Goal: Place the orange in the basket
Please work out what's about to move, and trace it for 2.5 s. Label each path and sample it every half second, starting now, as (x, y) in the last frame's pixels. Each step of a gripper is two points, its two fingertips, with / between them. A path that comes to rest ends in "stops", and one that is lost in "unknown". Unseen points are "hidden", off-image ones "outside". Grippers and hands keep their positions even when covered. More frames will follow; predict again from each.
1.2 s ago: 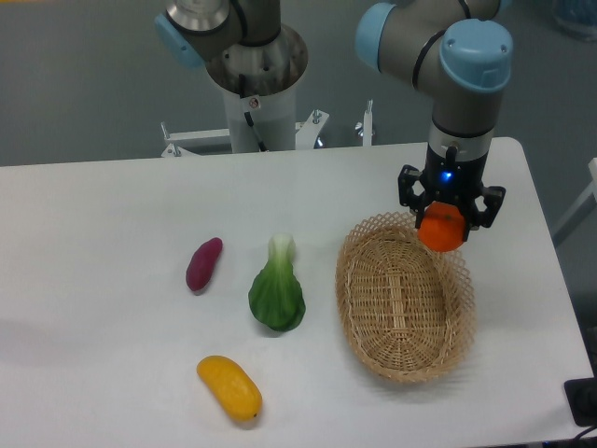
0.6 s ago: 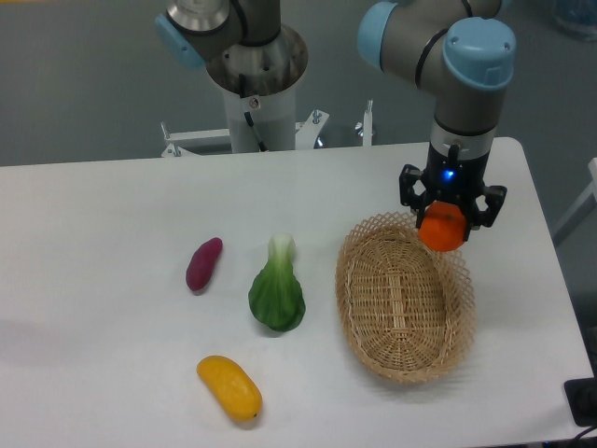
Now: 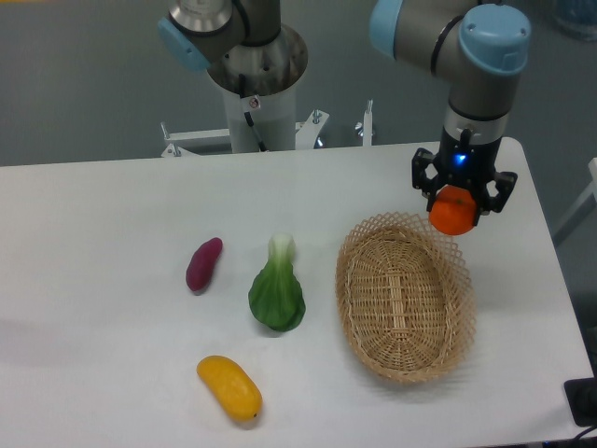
orange: (453, 212) (460, 242) (433, 272) (423, 287) stops
gripper: (470, 219)/(433, 208) (488, 254)/(450, 248) (444, 276)/(406, 269) (444, 279)/(402, 271) (464, 273)/(411, 264) (485, 272)/(428, 263)

